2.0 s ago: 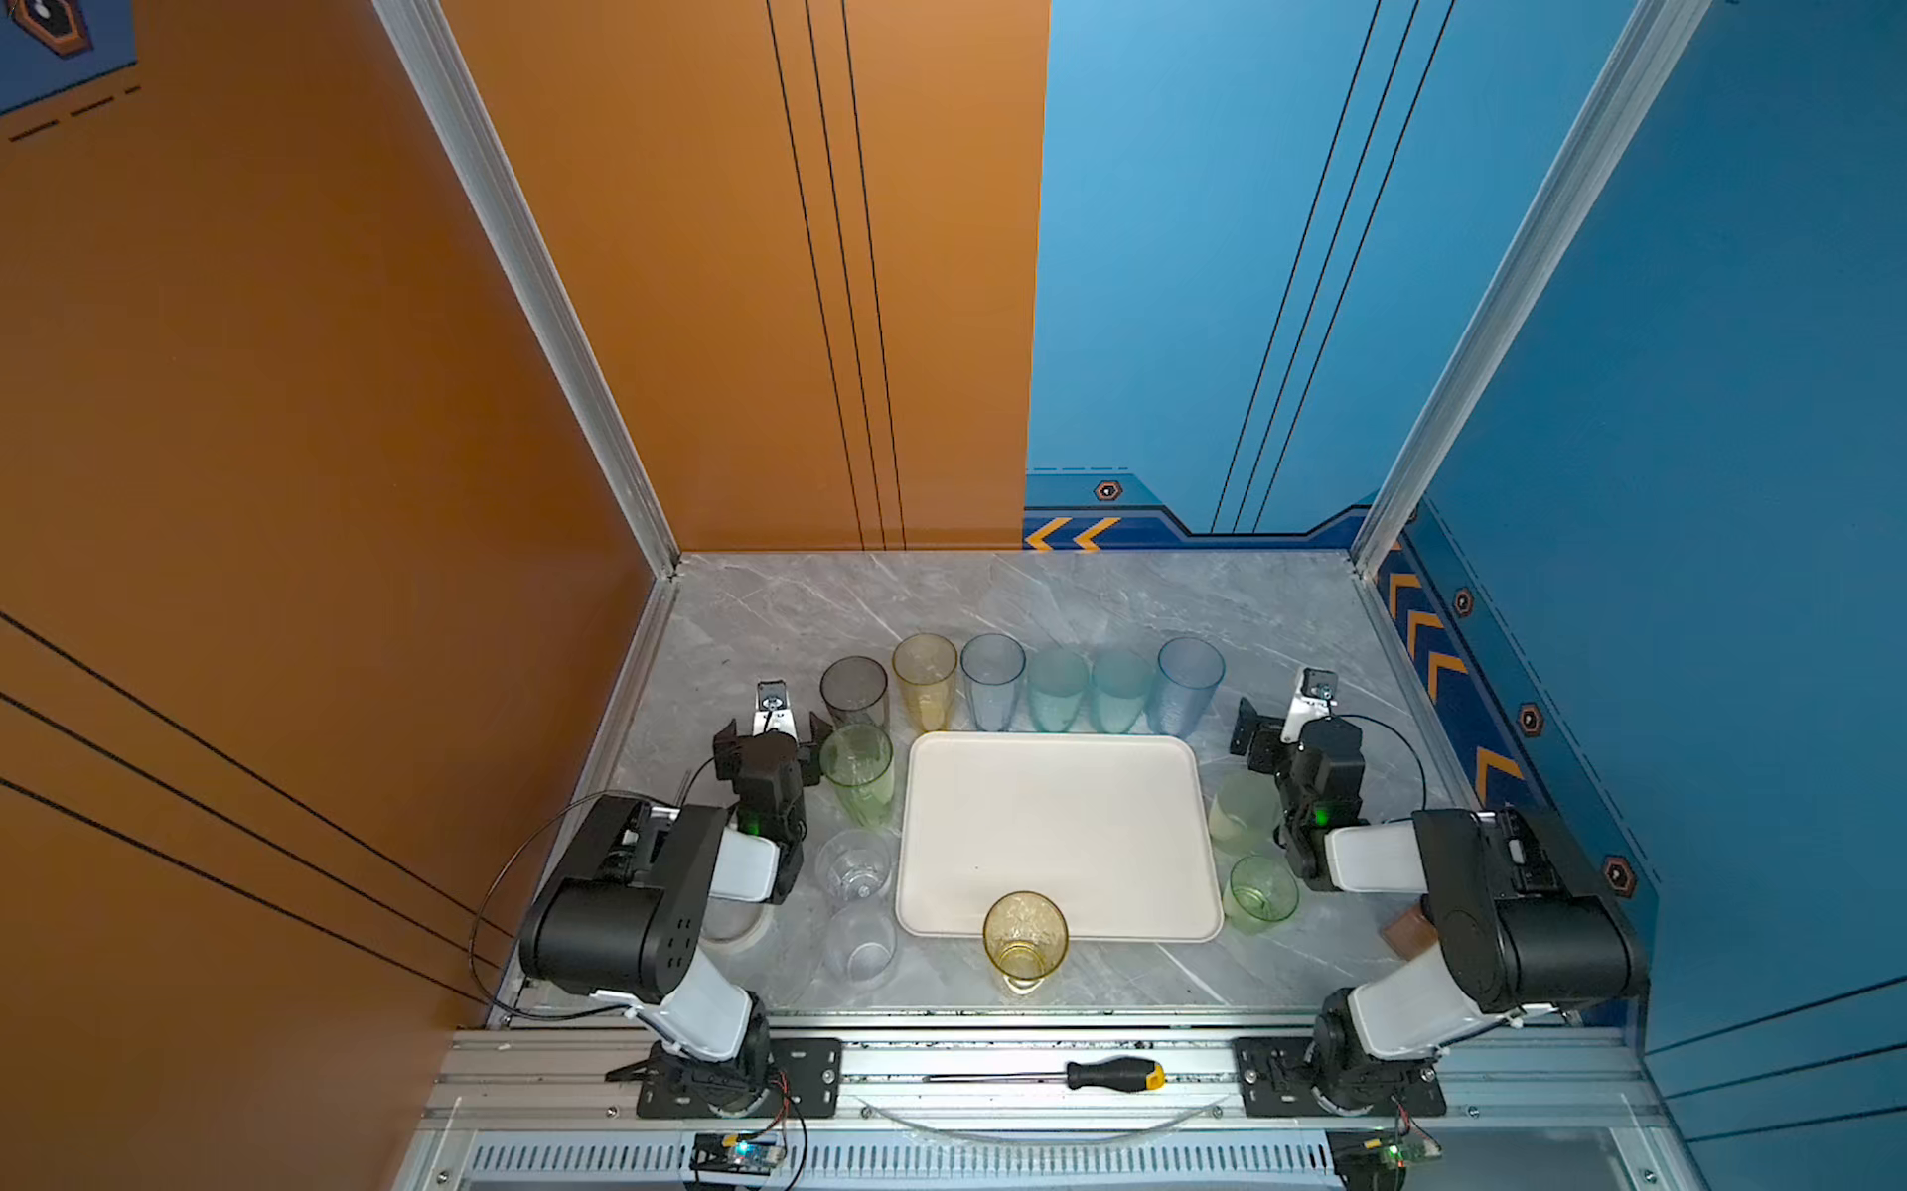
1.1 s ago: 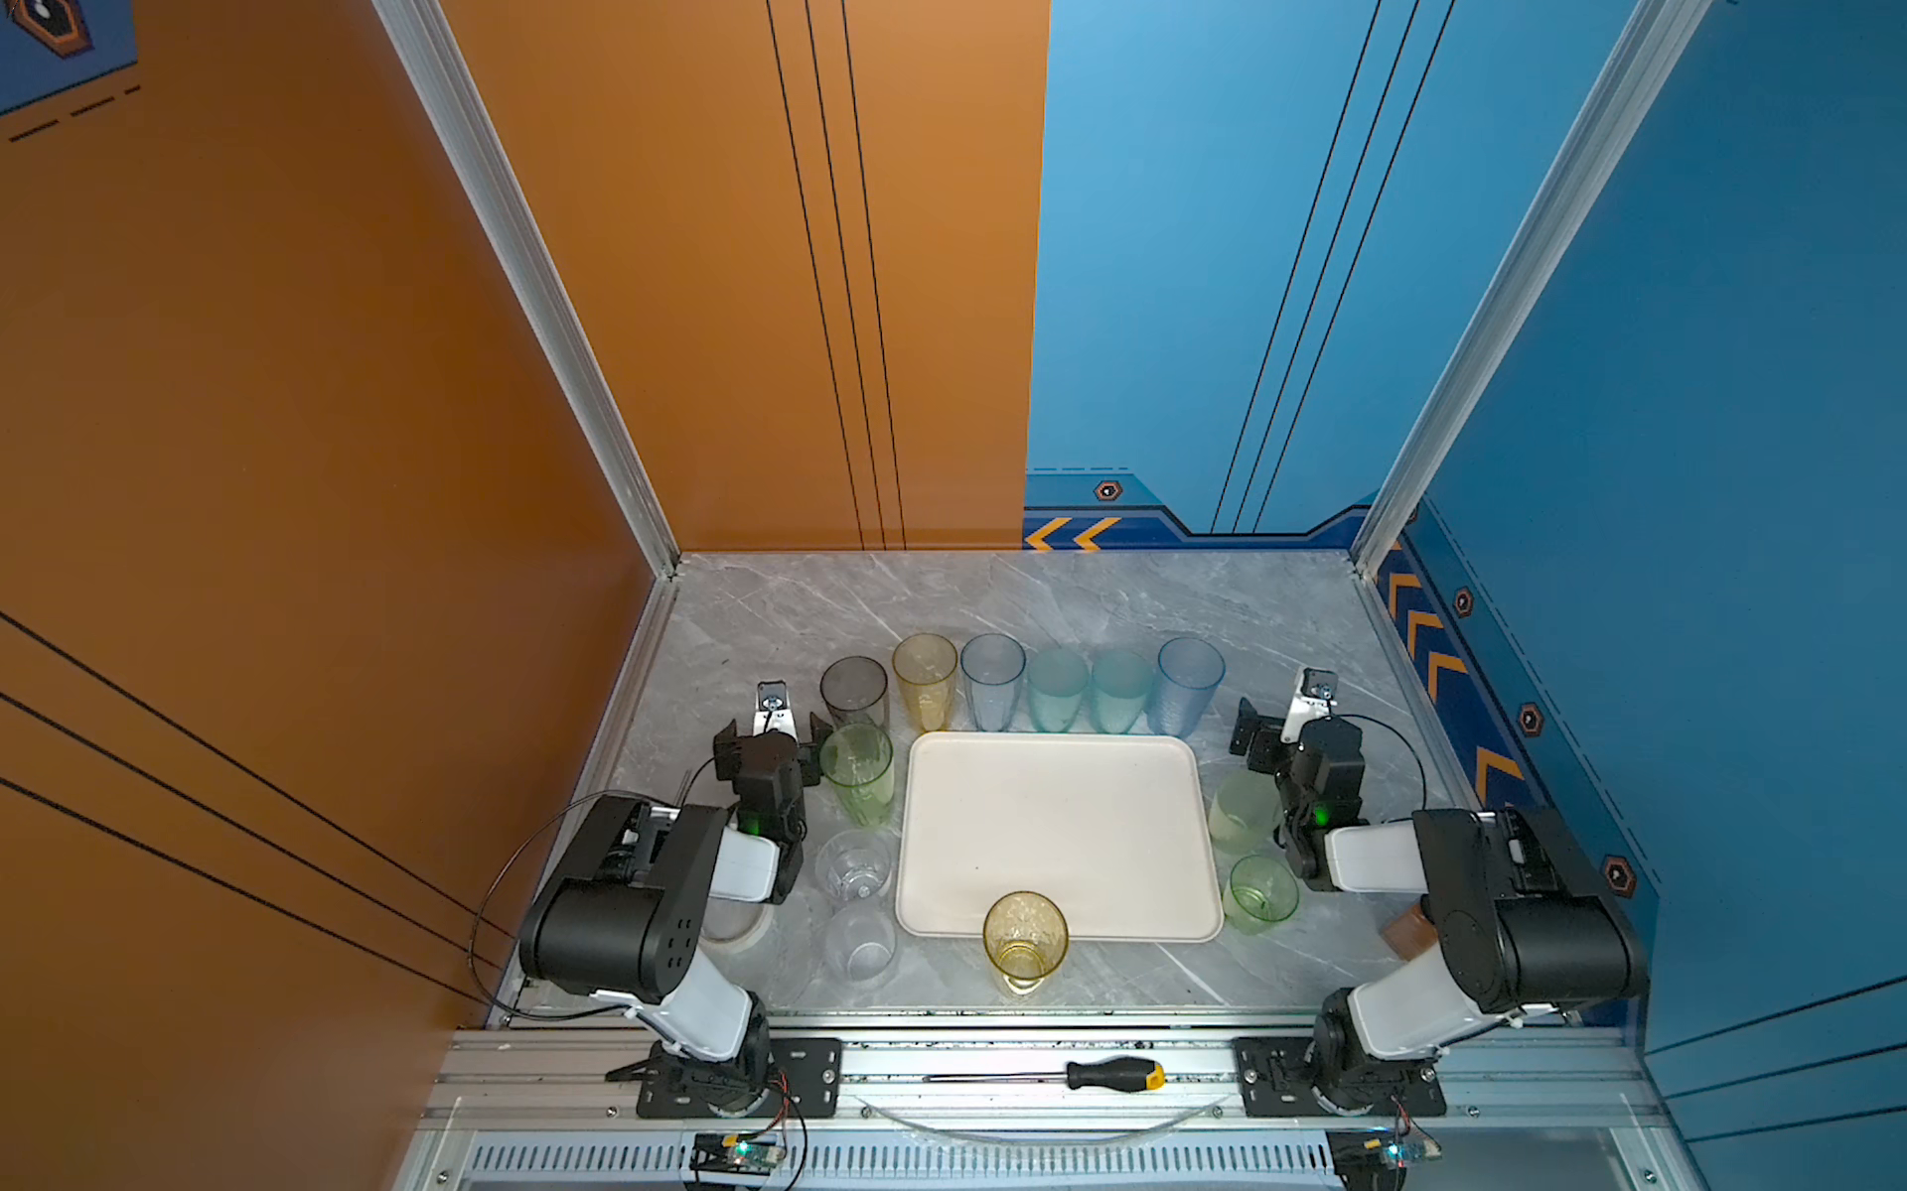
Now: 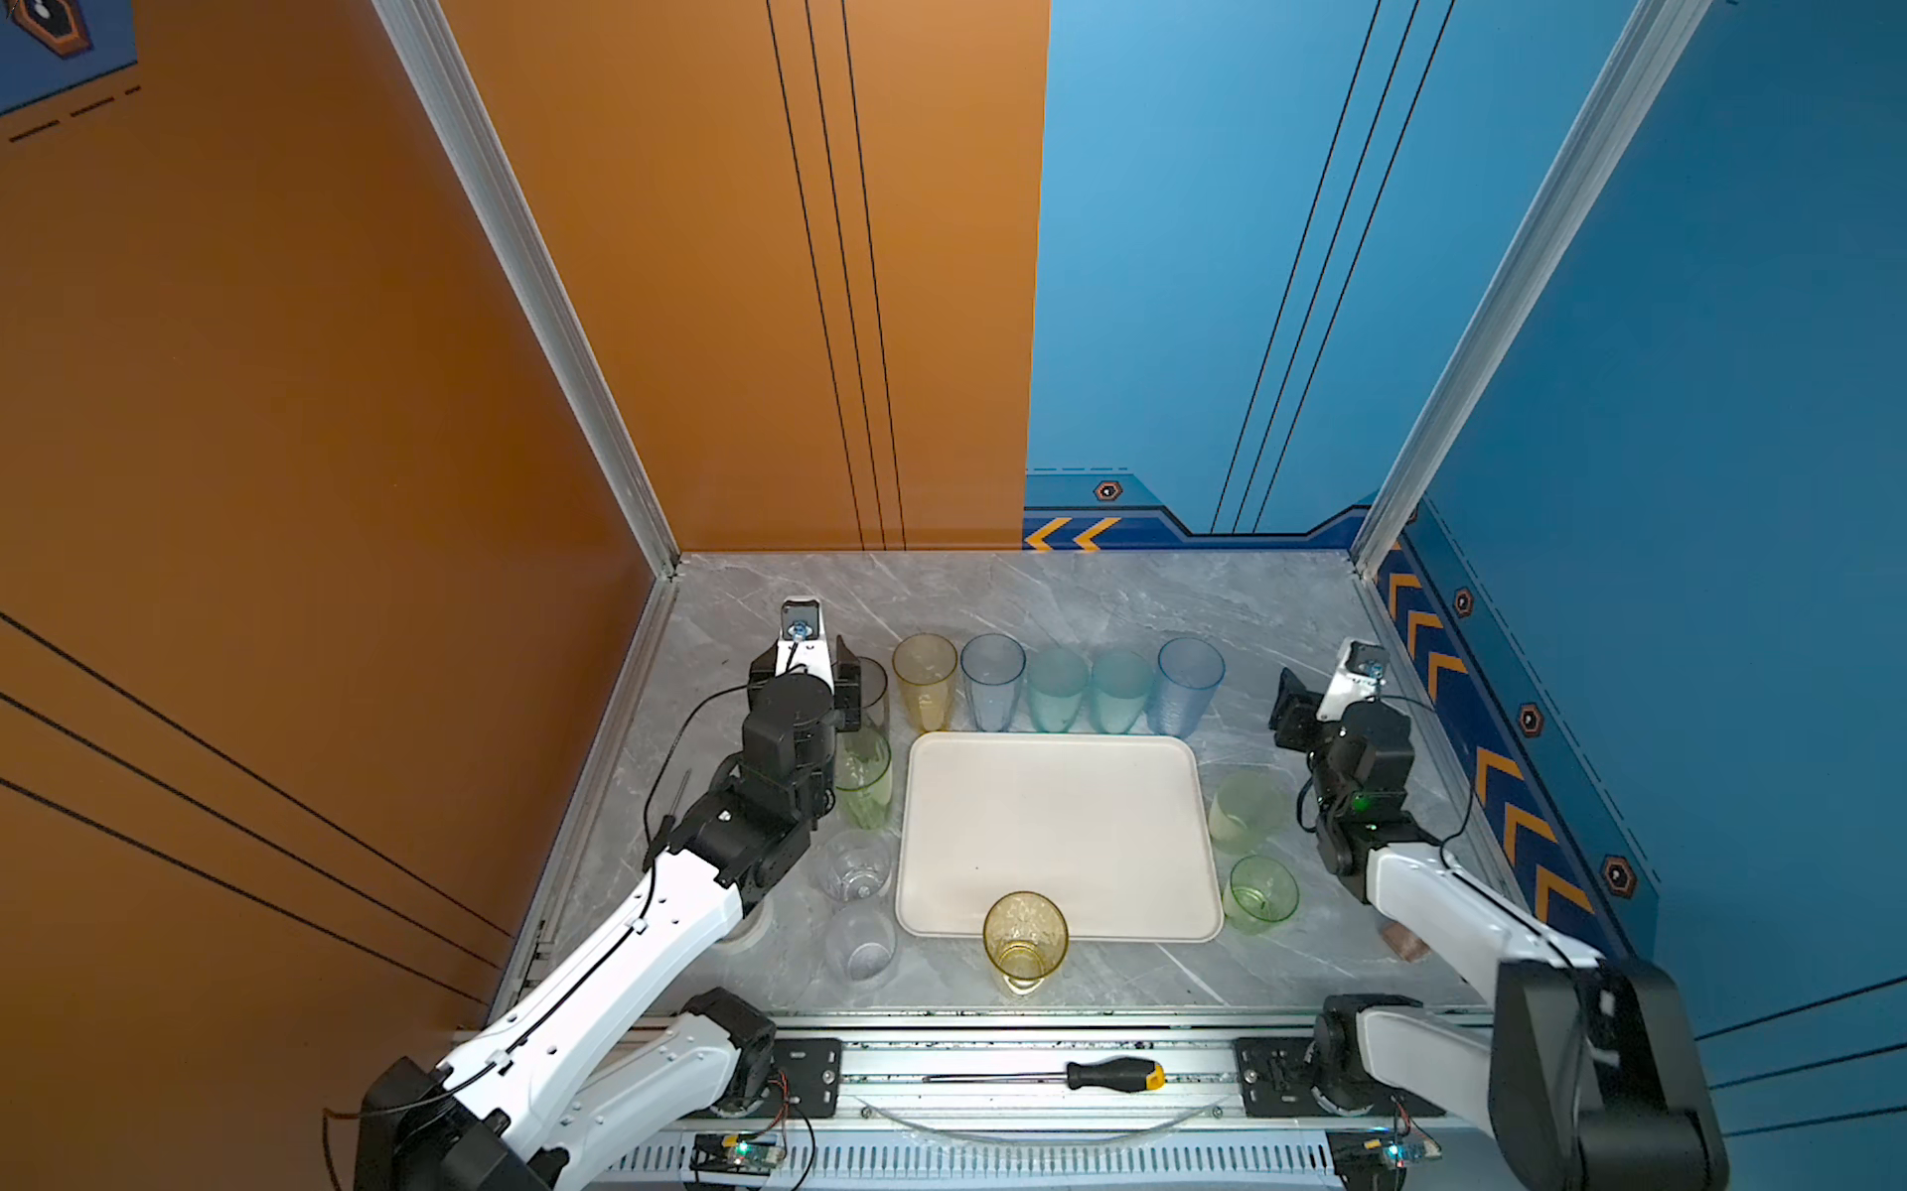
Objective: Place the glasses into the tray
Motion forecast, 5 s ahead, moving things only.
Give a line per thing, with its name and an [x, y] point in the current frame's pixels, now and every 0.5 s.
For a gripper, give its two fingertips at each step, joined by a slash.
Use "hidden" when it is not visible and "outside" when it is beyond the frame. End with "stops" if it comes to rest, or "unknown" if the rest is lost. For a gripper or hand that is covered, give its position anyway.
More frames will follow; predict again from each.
yellow glass: [1025, 941] [1025, 941] [1025, 941] [1025, 941] [1025, 941] [1025, 941] [1025, 941] [1025, 941] [1022, 943] [1008, 921] [974, 849]
robot's left gripper: [787, 643]/[839, 642] [725, 590]/[786, 586] [733, 627]/[784, 623] [750, 634]/[801, 632] stops
robot's right gripper: [1287, 675]/[1339, 686] [1321, 610]/[1374, 618] [1134, 728]/[1169, 717] [1081, 855]/[1101, 837] [1068, 905]/[1085, 888] [1055, 911]/[1069, 897] [1047, 919]/[1061, 905] [1045, 920]/[1056, 909] [1046, 909]/[1050, 905] [1044, 900]/[1045, 898] [1004, 815]/[1005, 814]

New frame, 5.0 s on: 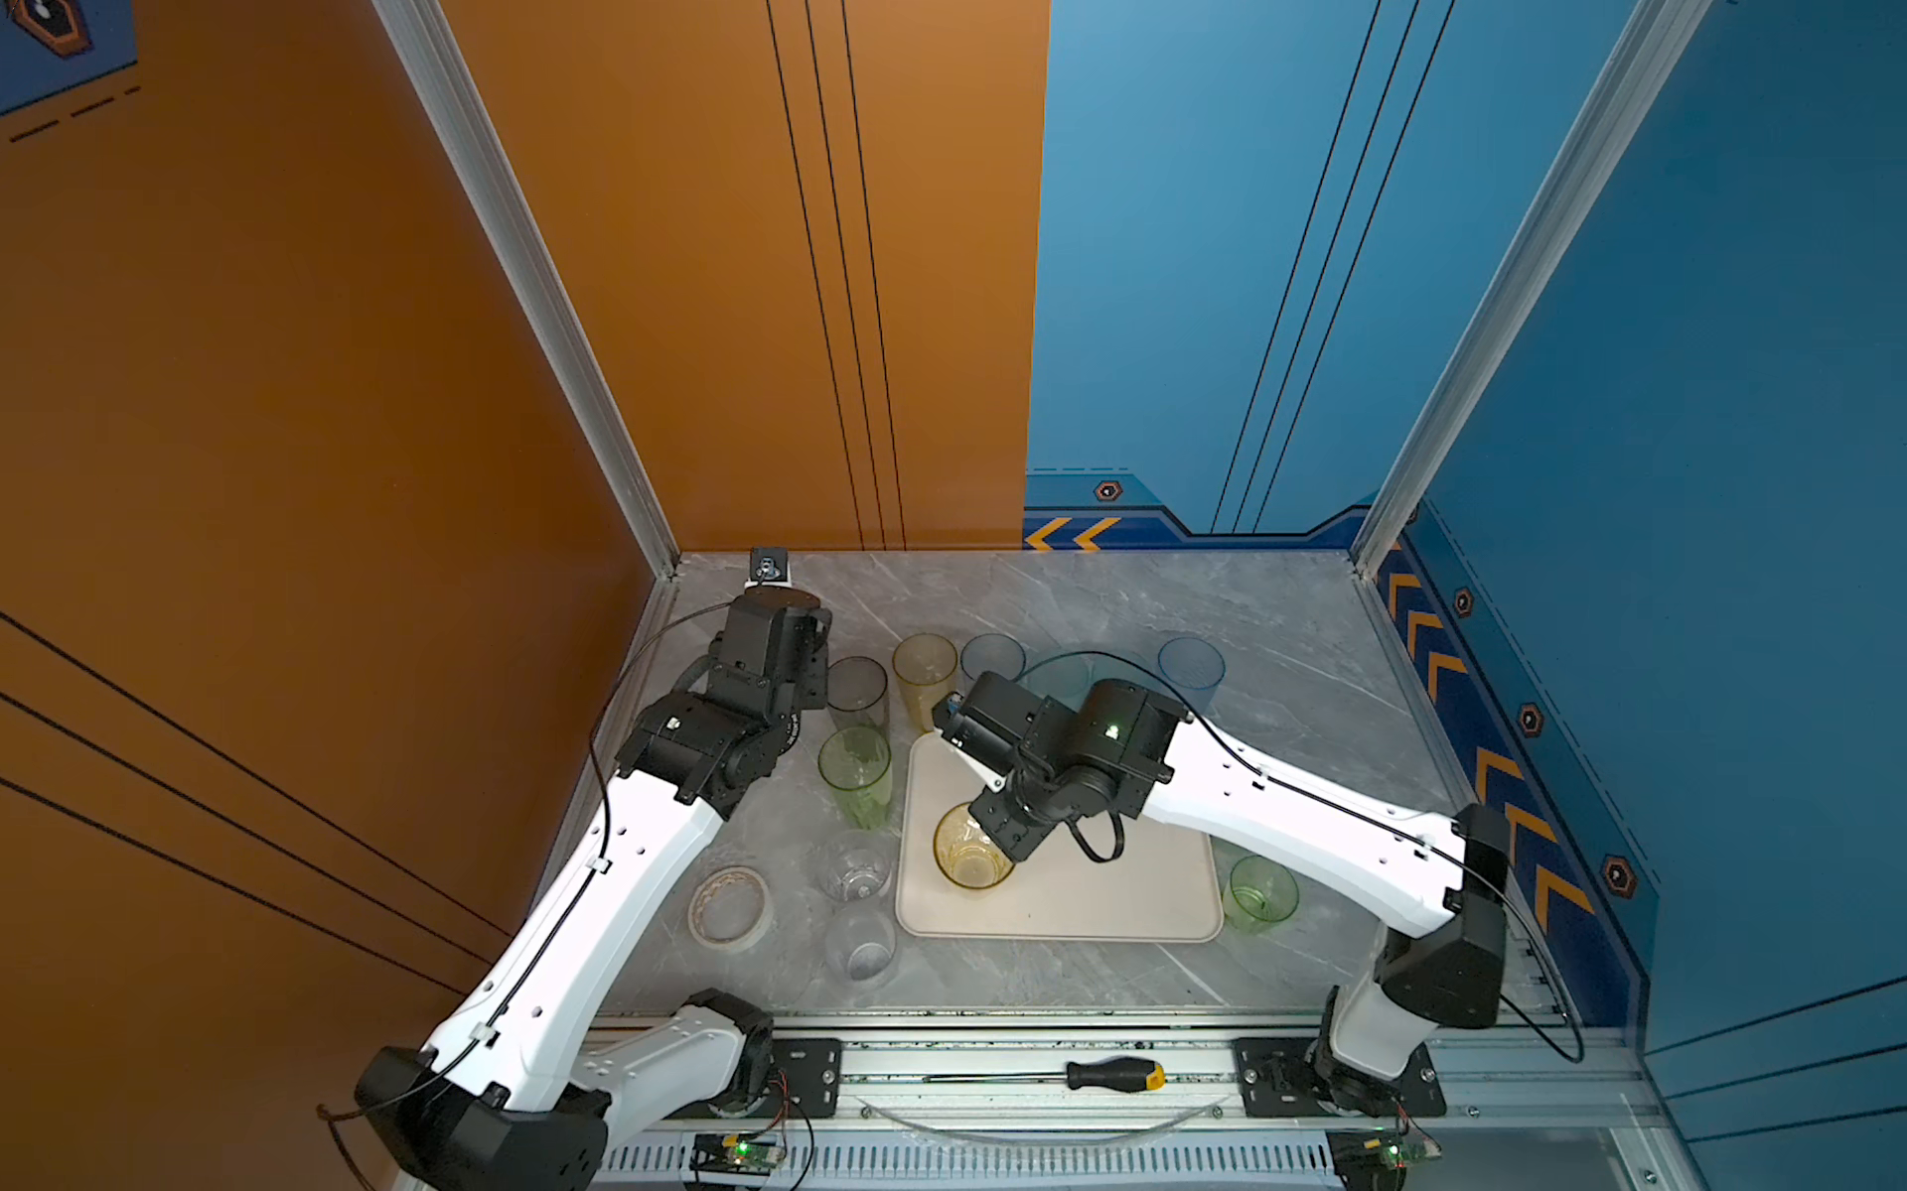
yellow glass: [974, 849] [963, 813] [951, 778] [945, 747] [938, 736] stops
robot's left gripper: [753, 643]/[802, 643] [744, 648]/[794, 647] [741, 654]/[790, 653] [743, 654]/[793, 653] [744, 655]/[793, 654] [743, 655]/[794, 654] [739, 657]/[791, 656] [742, 658]/[793, 657] [746, 657]/[795, 657] [810, 626]/[838, 629] [873, 627]/[893, 630]
robot's right gripper: [1004, 815]/[1005, 814] [984, 737]/[985, 735] [972, 727]/[973, 726] [971, 711]/[973, 710] [966, 703]/[967, 702] [964, 704]/[966, 703] [956, 700]/[963, 695] [952, 702]/[967, 693] [955, 678]/[973, 669] [1063, 642]/[1086, 636] [1117, 654]/[1140, 651]

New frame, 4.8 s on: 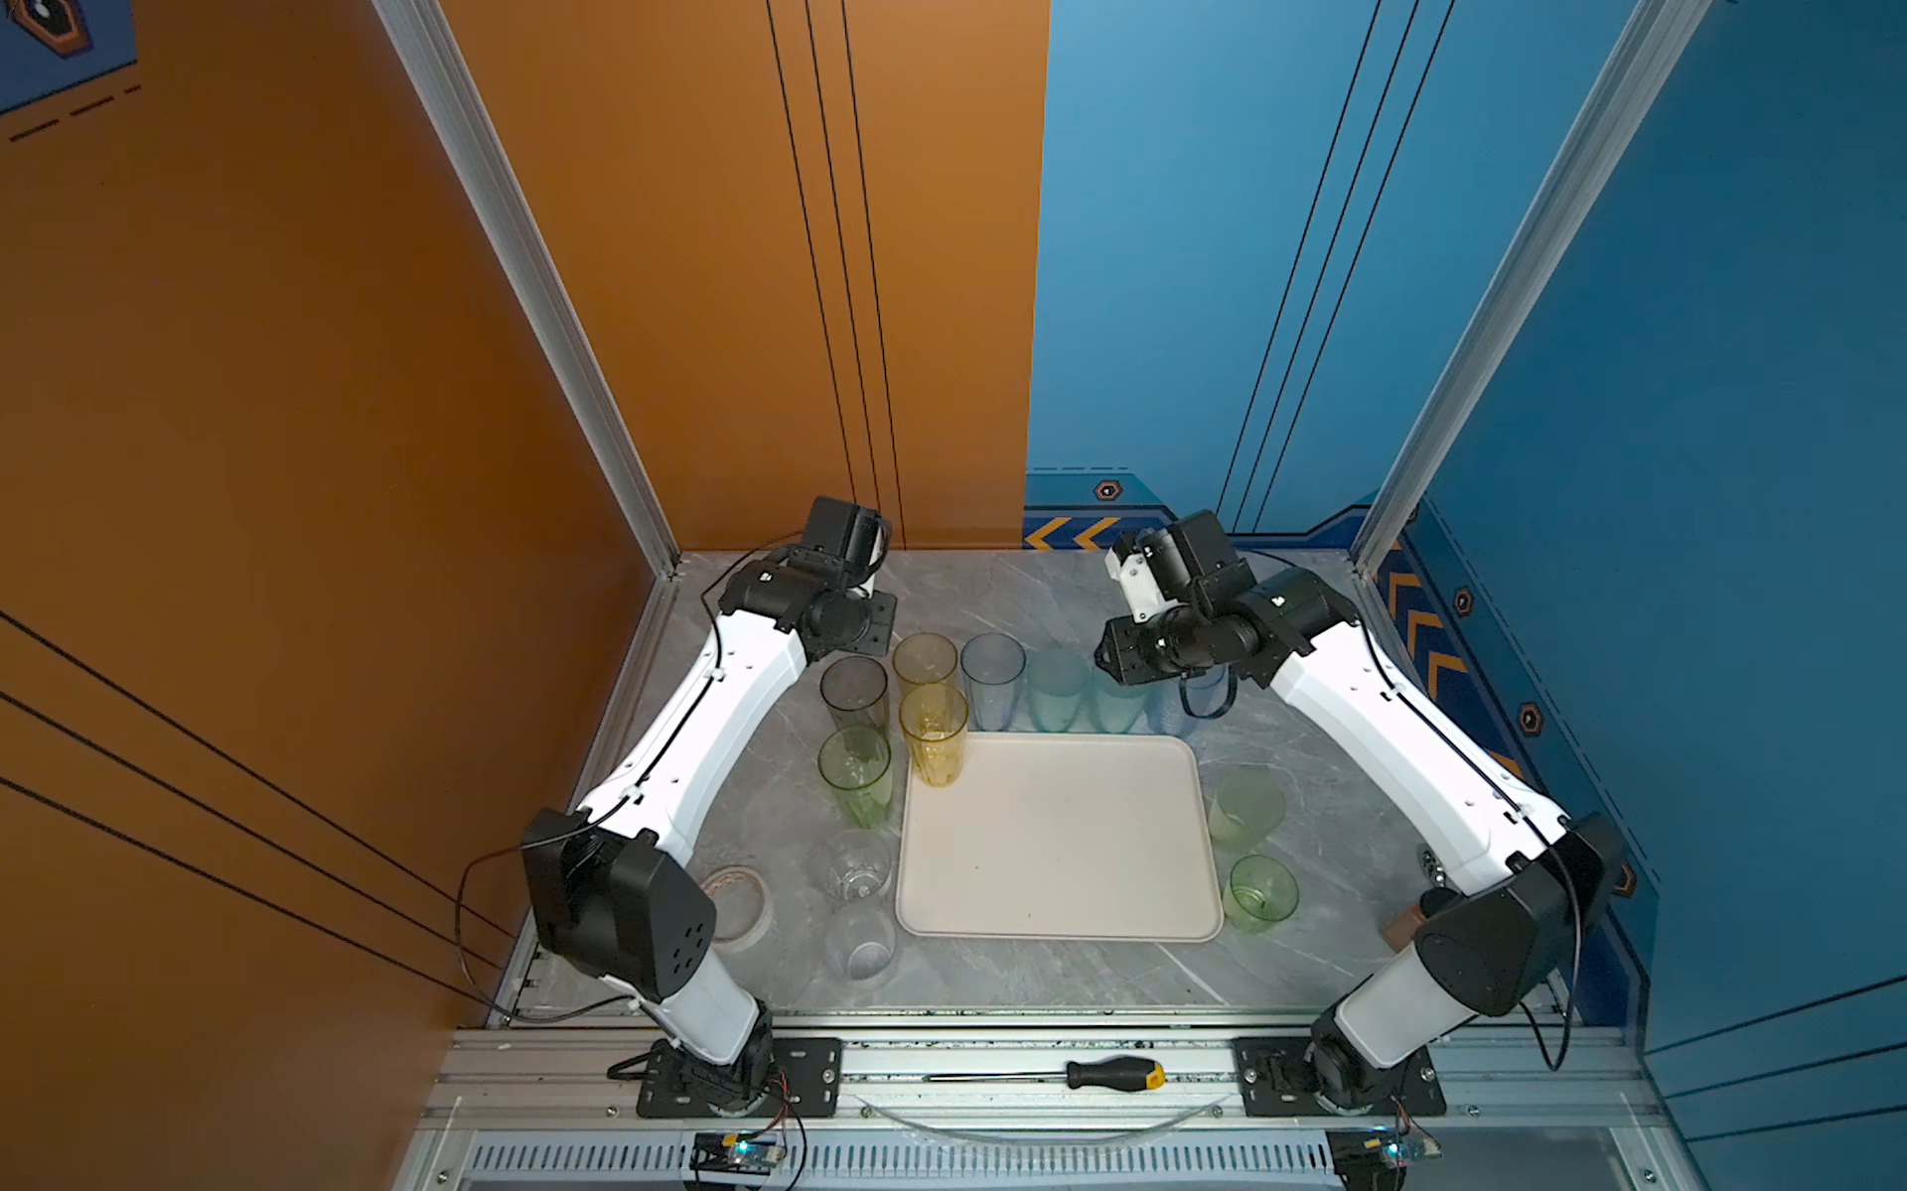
yellow glass: [927, 682] [927, 682] [927, 682] [927, 682] [927, 682] [927, 679] [922, 657] [931, 632] [970, 640] [999, 681] [1019, 744]
robot's left gripper: [851, 621]/[873, 625] [890, 634]/[908, 637] [894, 640]/[912, 644] [897, 642]/[914, 646] [898, 652]/[911, 656] [901, 652]/[905, 653] [896, 640]/[898, 640] [875, 562]/[878, 563] [915, 573]/[918, 574] [993, 664]/[995, 666] [995, 705]/[997, 706]
robot's right gripper: [1099, 659]/[1122, 654] [1125, 655]/[1148, 652] [1129, 654]/[1153, 652] [1129, 654]/[1152, 652] [1129, 654]/[1152, 652] [1129, 654]/[1152, 652] [1129, 654]/[1152, 652] [1123, 658]/[1146, 656] [1165, 646]/[1190, 644] [1181, 651]/[1206, 651] [1178, 654]/[1203, 654]

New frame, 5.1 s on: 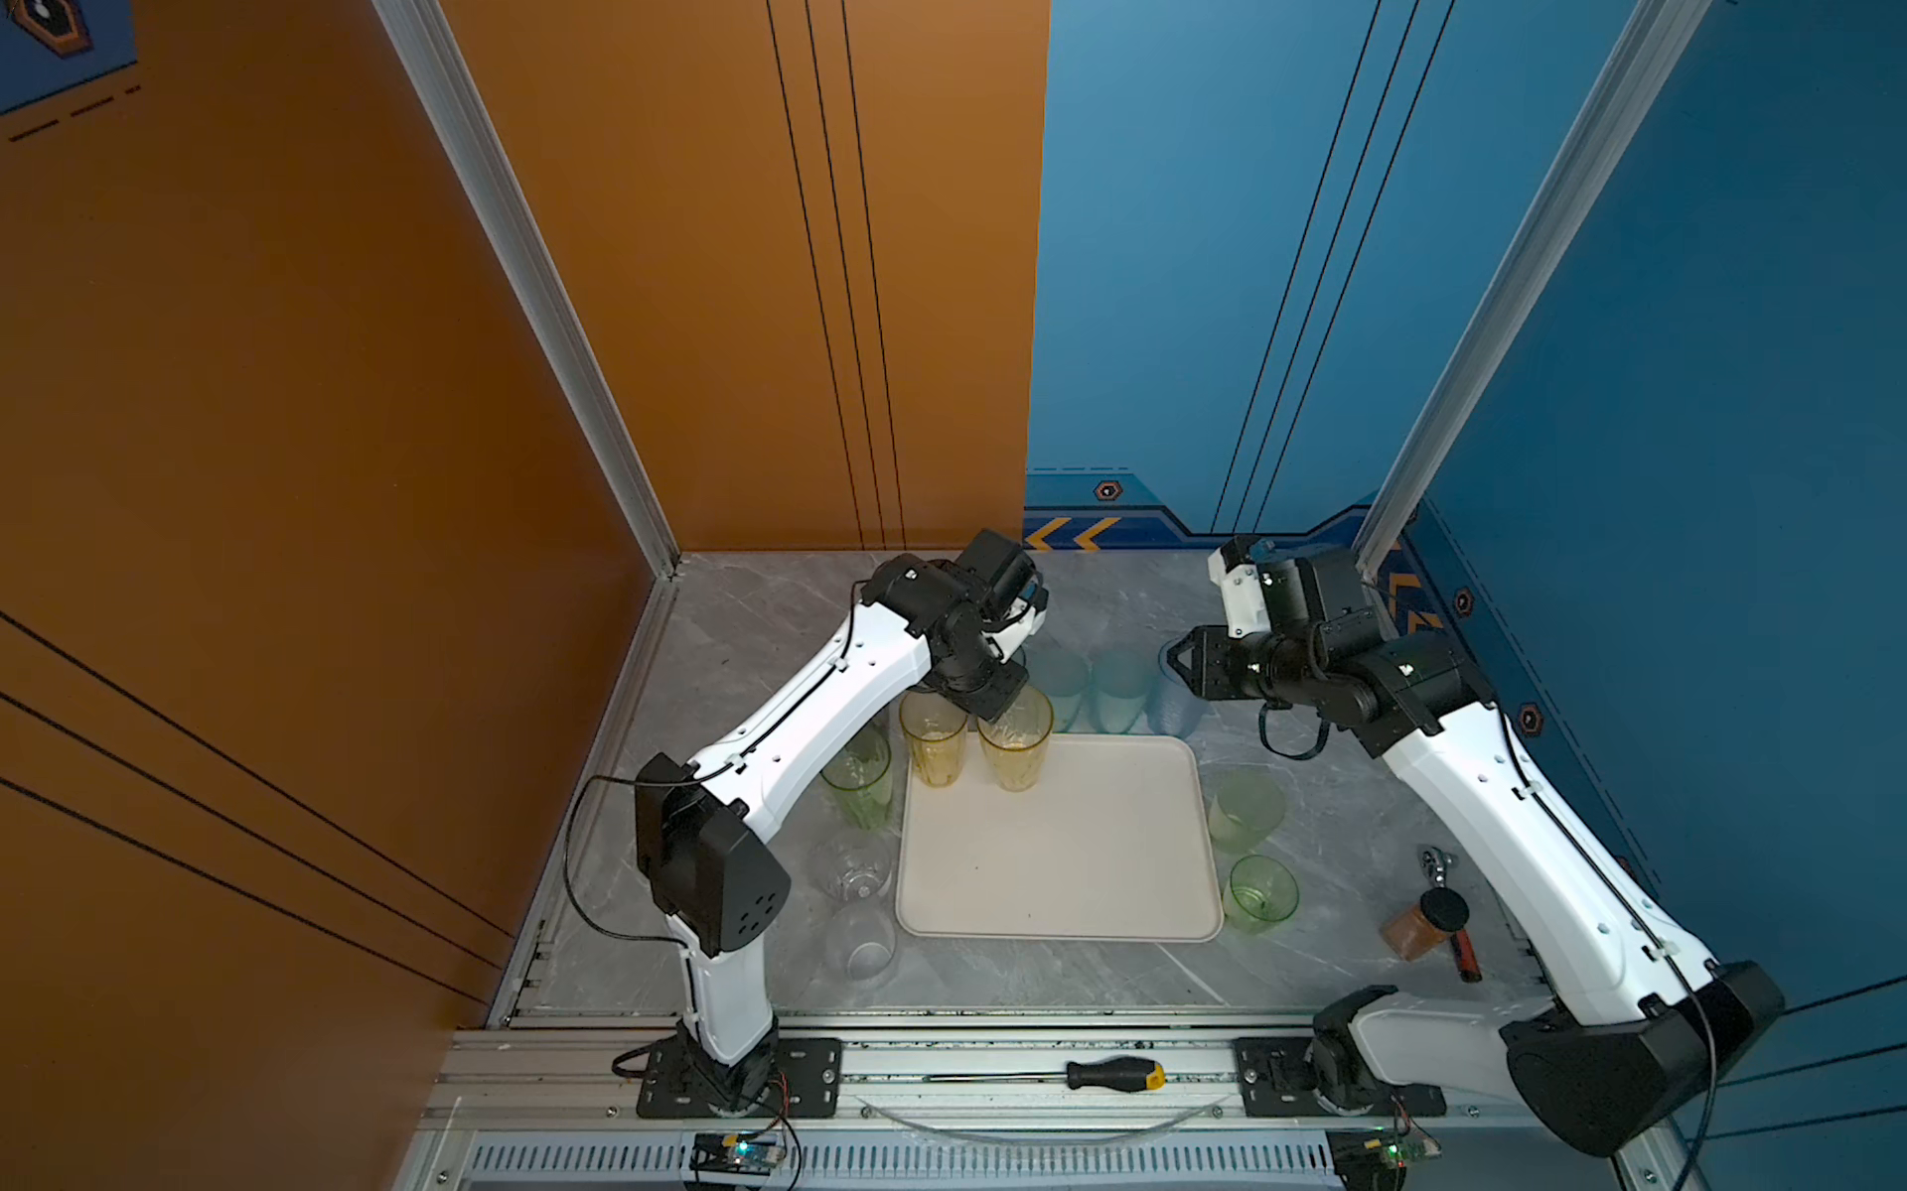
robot's left gripper: [992, 703]/[994, 705] [996, 711]/[998, 712] [993, 708]/[995, 710] [994, 710]/[996, 711] [990, 710]/[991, 712] [986, 710]/[988, 711] [985, 708]/[990, 711] [984, 707]/[990, 711] [987, 694]/[994, 699] [975, 662]/[983, 667] [909, 626]/[919, 629]
robot's right gripper: [1173, 656]/[1199, 656] [1166, 659]/[1191, 659] [1159, 661]/[1184, 661] [1159, 662]/[1183, 662] [1155, 664]/[1179, 664] [1151, 667]/[1175, 667] [1149, 668]/[1173, 667] [1148, 668]/[1173, 667] [1145, 669]/[1171, 669] [1144, 667]/[1170, 666] [1063, 625]/[1086, 621]

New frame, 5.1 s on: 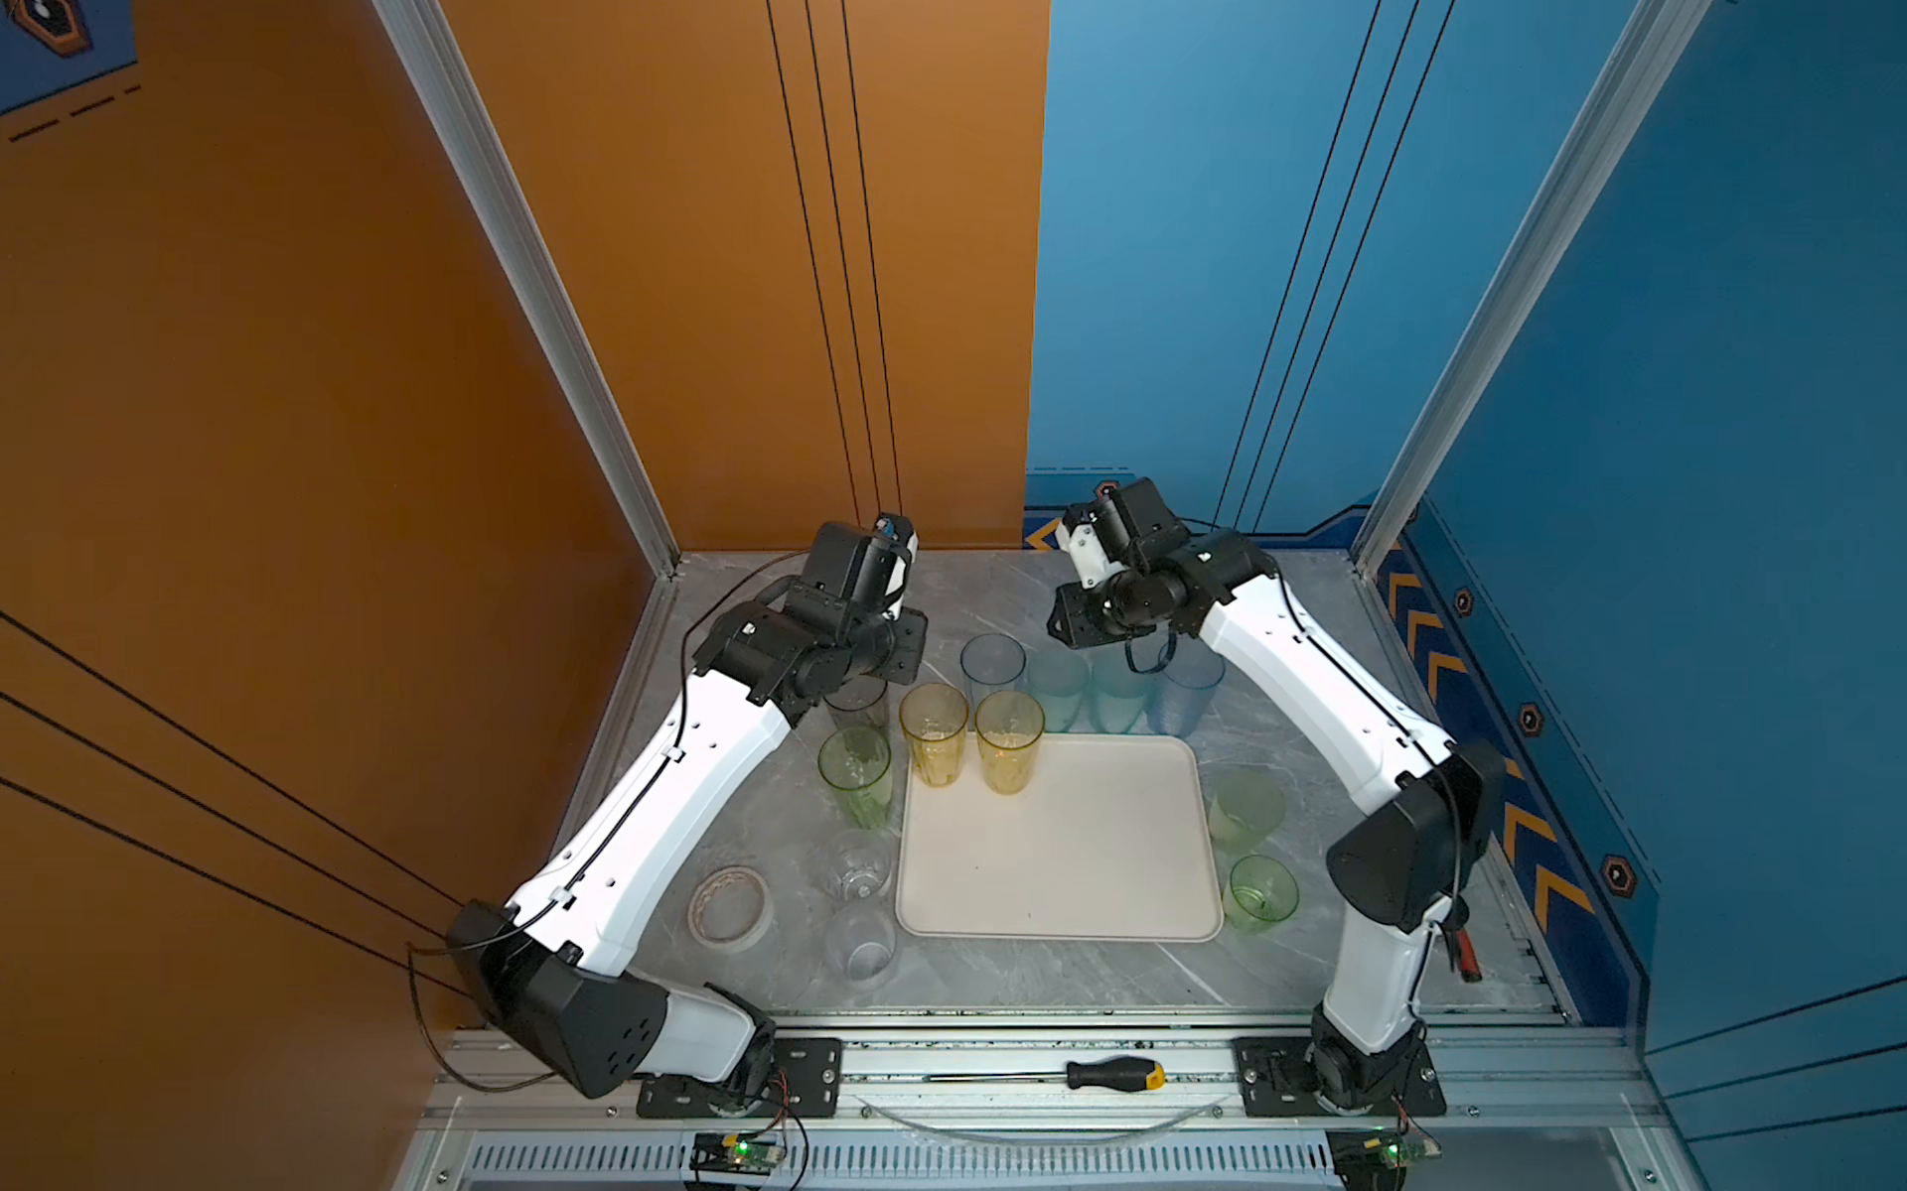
blue glass: [992, 682] [992, 682] [992, 682] [992, 682] [992, 682] [988, 677] [974, 644] [1059, 637] [1150, 668] [1118, 716] [1095, 737]
robot's left gripper: [898, 629]/[908, 632] [868, 628]/[879, 630] [861, 623]/[872, 625] [863, 624]/[874, 626] [865, 625]/[875, 626] [862, 630]/[872, 632] [863, 648]/[873, 649] [862, 651]/[872, 652] [920, 644]/[929, 647] [949, 665]/[958, 668] [948, 674]/[957, 677]
robot's right gripper: [1054, 628]/[1075, 624] [1015, 648]/[1033, 644] [1012, 653]/[1029, 649] [1010, 652]/[1024, 648] [1013, 657]/[1022, 655] [1013, 650]/[1015, 650] [1000, 623]/[1001, 623] [1114, 559]/[1115, 559] [1198, 658]/[1199, 658] [1151, 714]/[1153, 713] [1127, 712]/[1128, 711]

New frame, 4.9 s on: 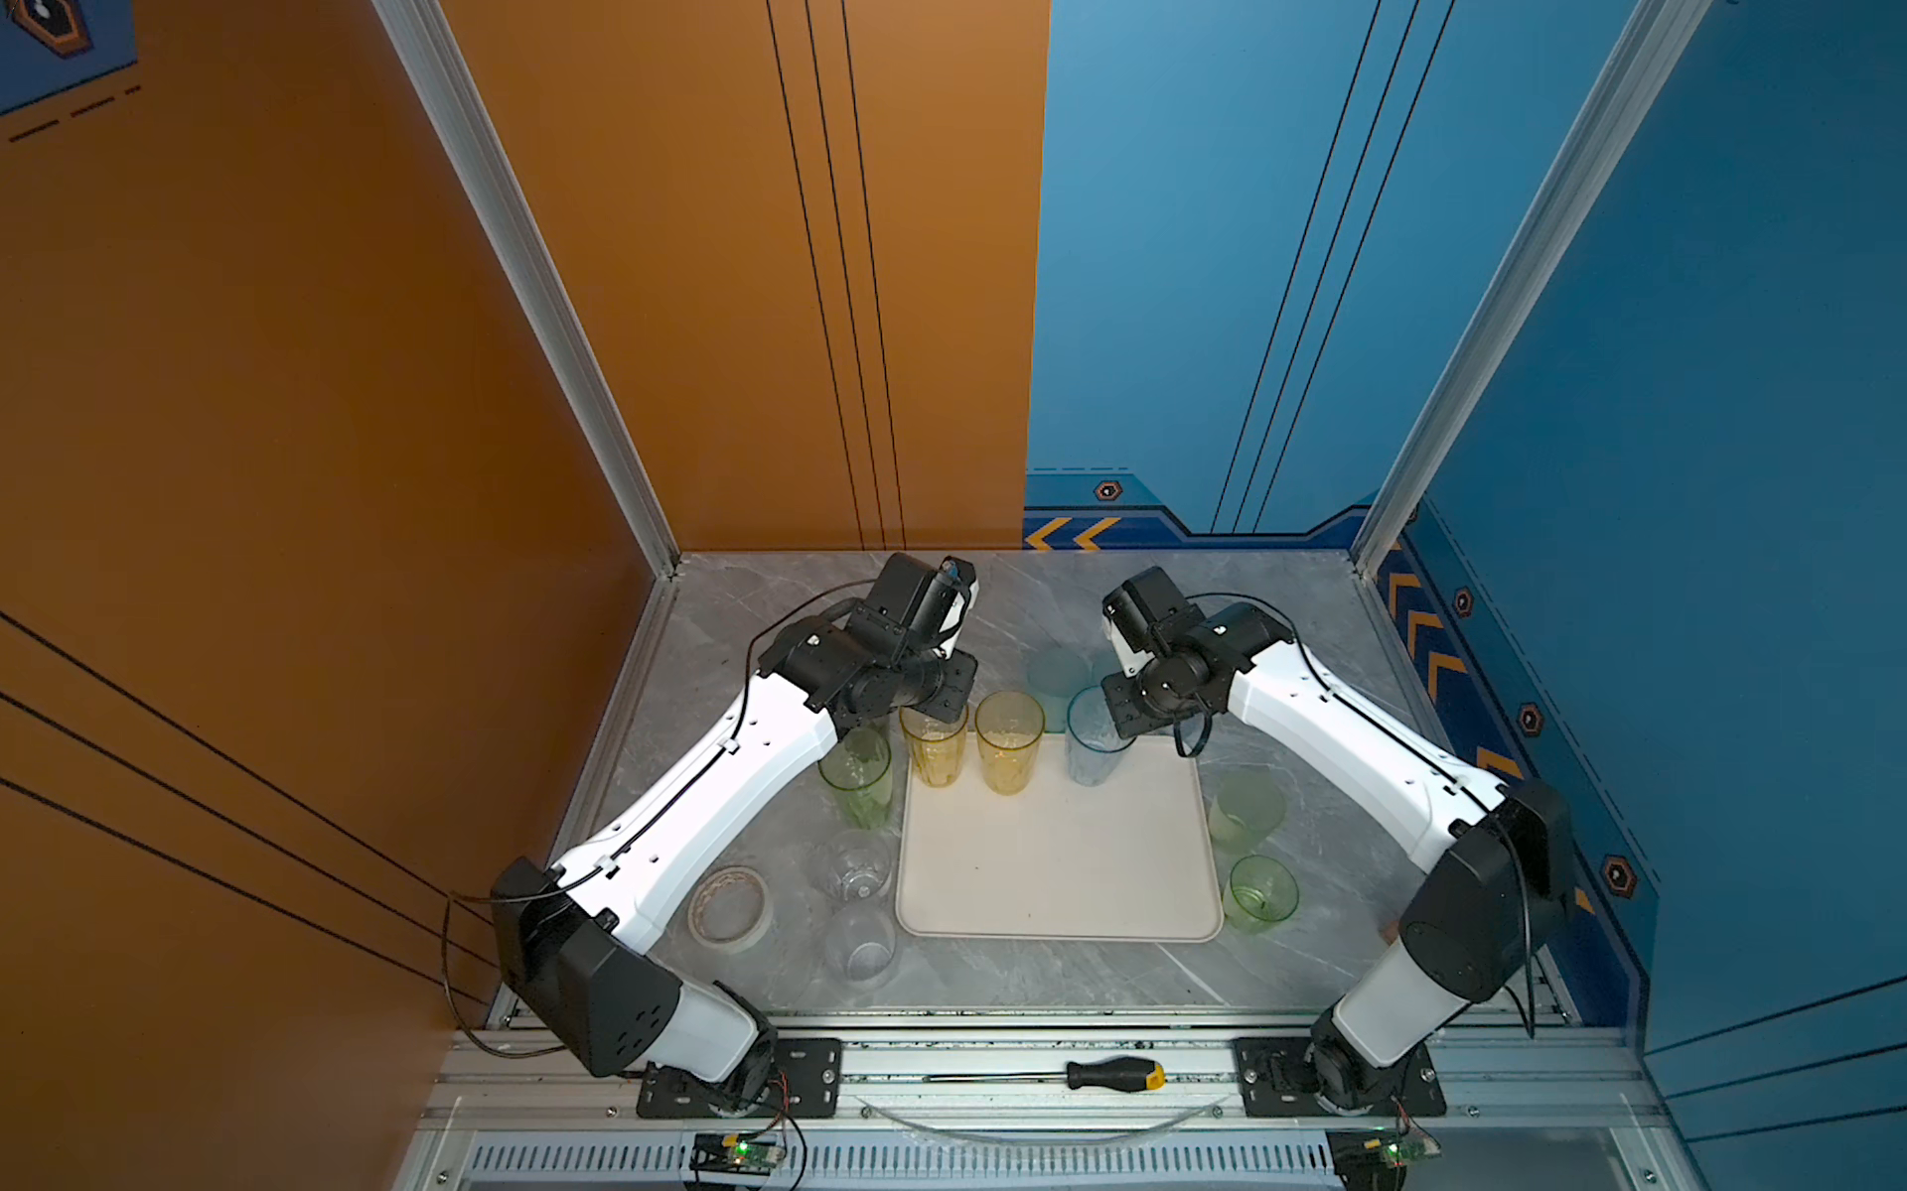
robot's right gripper: [1132, 710]/[1133, 710] [1118, 719]/[1119, 718] [1118, 716]/[1119, 716] [1111, 716]/[1119, 713] [1106, 714]/[1118, 711] [1104, 714]/[1119, 709] [1105, 708]/[1123, 703] [1119, 675]/[1141, 671] [1230, 641]/[1252, 644] [1219, 655]/[1239, 659] [1213, 658]/[1232, 661]

